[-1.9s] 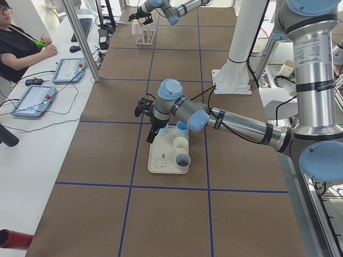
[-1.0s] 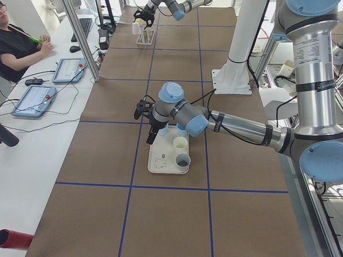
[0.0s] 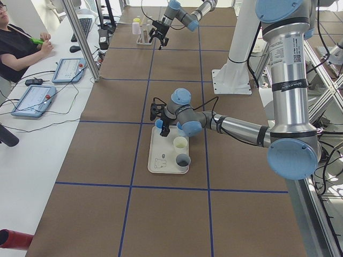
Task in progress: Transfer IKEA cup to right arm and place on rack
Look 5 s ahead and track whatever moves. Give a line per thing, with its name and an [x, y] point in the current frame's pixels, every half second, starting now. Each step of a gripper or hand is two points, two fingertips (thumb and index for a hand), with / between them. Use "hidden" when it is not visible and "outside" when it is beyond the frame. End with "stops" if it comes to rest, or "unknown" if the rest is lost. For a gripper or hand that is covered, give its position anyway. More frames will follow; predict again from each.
light blue cup: [160, 126] [160, 126] [159, 125] [156, 123] [153, 121] [153, 110] [156, 82] [161, 61] [169, 55] [169, 55] [174, 56]
robot's left gripper: [162, 135]/[162, 121] [162, 135]/[162, 121] [160, 133]/[160, 125] [160, 131]/[160, 128] [159, 129]/[159, 128] [153, 119]/[153, 119] [153, 91]/[153, 90] [164, 65]/[164, 65] [172, 61]/[172, 61] [169, 63]/[169, 62] [174, 63]/[174, 63]
robot's right gripper: [160, 49]/[151, 43] [163, 52]/[154, 46] [163, 52]/[154, 46] [163, 52]/[154, 46] [163, 53]/[154, 47] [167, 56]/[157, 50] [173, 58]/[163, 54] [179, 60]/[168, 57] [183, 61]/[171, 59] stops

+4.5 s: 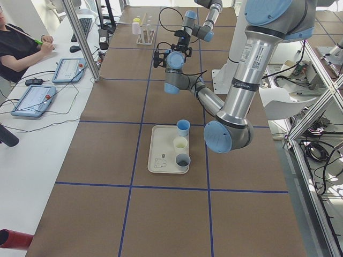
light blue cup: [169, 55] [174, 56] [178, 56] [179, 56] [180, 56] [180, 56] [179, 55] [178, 55] [175, 54] [165, 49] [154, 35]
robot's left gripper: [169, 63]/[169, 62] [174, 63]/[174, 63] [178, 63]/[178, 63] [178, 64]/[178, 64] [179, 64]/[179, 63] [179, 64]/[179, 64] [178, 65]/[178, 64] [178, 65]/[179, 62] [173, 71]/[174, 58] [162, 81]/[164, 67] [152, 106]/[157, 94]
robot's right gripper: [185, 62]/[173, 59] [185, 62]/[173, 59] [185, 62]/[174, 59] [186, 61]/[174, 59] [187, 62]/[175, 60] [186, 62]/[176, 61] [185, 62]/[177, 61] [185, 62]/[176, 61] [180, 61]/[172, 59] [170, 56]/[162, 52] [158, 40]/[151, 36]

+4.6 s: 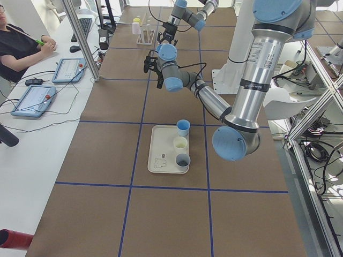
light blue cup: [162, 48] [151, 30] [141, 11] [136, 6] [135, 7] [133, 7] [134, 9] [135, 11] [136, 13] [137, 14] [138, 15]
hand on the right: [45, 41]/[51, 44] [45, 41]/[51, 44] [45, 41]/[51, 44] [43, 40]/[49, 43] [39, 40]/[44, 42] [35, 40]/[40, 41] [34, 38]/[39, 39] [33, 37]/[39, 37] [32, 35]/[39, 34] [31, 36]/[37, 36] [31, 39]/[36, 40]
robot's left gripper: [159, 86]/[162, 73] [149, 113]/[156, 101] [146, 130]/[154, 117] [147, 132]/[155, 119] stops
robot's right gripper: [168, 52]/[160, 49] [154, 33]/[146, 30] [141, 8]/[134, 7] outside [131, 1]/[126, 2] [133, 4]/[128, 5] [135, 5]/[130, 6] [136, 6]/[132, 8] [137, 7]/[133, 9] stops

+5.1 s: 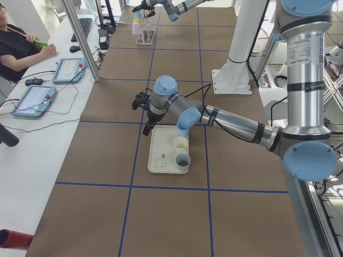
green-handled stick: [28, 36] [29, 36] [29, 36] [28, 35] [27, 33] [25, 32] [23, 31] [21, 31] stops
hand on the left: [53, 44]/[57, 50] [53, 45]/[57, 50] [53, 45]/[56, 50] [51, 43]/[54, 48] [48, 41]/[52, 46] [45, 39]/[49, 43] [41, 39]/[46, 43] [39, 39]/[43, 44] stops
hand on the right: [31, 40]/[36, 41] [33, 41]/[38, 41] [35, 42]/[41, 42] [34, 40]/[40, 40] [31, 37]/[38, 36] [28, 34]/[35, 32] [22, 33]/[29, 32] [19, 32]/[25, 32] stops
robot's left gripper: [147, 134]/[155, 121] [147, 134]/[155, 121] [147, 134]/[155, 121] [147, 134]/[155, 121] [147, 133]/[155, 120] [150, 141]/[158, 127] [158, 155]/[165, 141] [166, 165]/[171, 149] [176, 171]/[180, 156] [178, 175]/[181, 161] [179, 169]/[181, 164]
robot's right gripper: [138, 9]/[134, 11] [138, 10]/[134, 12] [139, 9]/[133, 12] [136, 7]/[130, 9] [138, 8]/[131, 5] [145, 18]/[137, 10] [153, 23]/[144, 17] [162, 31]/[153, 26] [165, 36]/[157, 31] stops

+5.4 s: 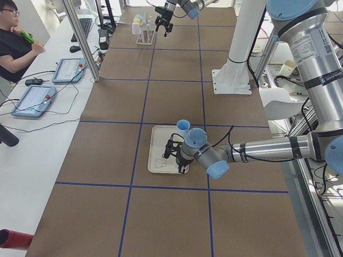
grey cup: [181, 162] [181, 161] [176, 152] [168, 134] [160, 117] hidden hidden hidden hidden [171, 48] [171, 48]
hand on the right: [17, 33]/[24, 32] [18, 34]/[25, 34] [18, 34]/[26, 34] [18, 34]/[26, 34] [18, 34]/[26, 34] [18, 34]/[26, 34] [18, 34]/[26, 34] [18, 34]/[26, 34] [18, 34]/[26, 34] [20, 33]/[26, 33] [25, 31]/[27, 29]
robot's left gripper: [180, 169]/[181, 164] [181, 167]/[181, 166] [178, 163]/[178, 163] [172, 158]/[172, 157] [161, 131]/[161, 131] [159, 93]/[159, 93] [161, 66]/[161, 65] [168, 55]/[168, 54] [171, 55]/[171, 55] [174, 56]/[174, 56] [175, 56]/[175, 56]
robot's right gripper: [165, 36]/[157, 31] [165, 36]/[157, 32] [166, 38]/[157, 33] [168, 43]/[158, 40] [171, 49]/[160, 46] [173, 51]/[162, 49] [173, 52]/[161, 50] [178, 54]/[166, 52] stops

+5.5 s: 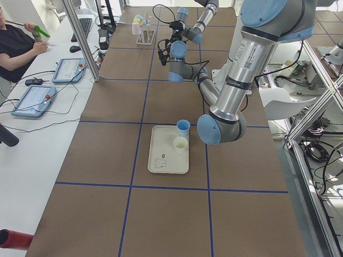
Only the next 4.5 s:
grey cup: [171, 48] [169, 47] [162, 49] [156, 39] [151, 23] [149, 12] [150, 11] [152, 10] [151, 13] [150, 17]
hand on the left: [43, 42]/[48, 44] [38, 39]/[43, 42] [28, 32]/[32, 33] [27, 31]/[32, 32] [31, 34]/[36, 35] [33, 36]/[39, 37] [35, 37]/[40, 39] [36, 37]/[42, 39] [30, 34]/[36, 36] [23, 30]/[30, 33]
hand on the right: [31, 28]/[28, 24] [30, 28]/[27, 23] [25, 27]/[22, 23] [24, 27]/[21, 23] [25, 27]/[21, 23] [26, 27]/[22, 23] [27, 29]/[23, 25] [28, 30]/[25, 26] [26, 28]/[23, 24] [24, 26]/[21, 22]
robot's left gripper: [175, 56]/[175, 56] [173, 61]/[170, 51] [167, 76]/[165, 63] [163, 96]/[164, 83] [155, 115]/[160, 101] [151, 128]/[158, 114] stops
robot's right gripper: [178, 55]/[169, 54] [176, 54]/[167, 53] [167, 52]/[159, 50] [159, 45]/[151, 41] [150, 25]/[143, 21] [149, 5]/[143, 4] outside [152, 4]/[148, 5] [152, 7]/[148, 9] [150, 10]/[146, 11]

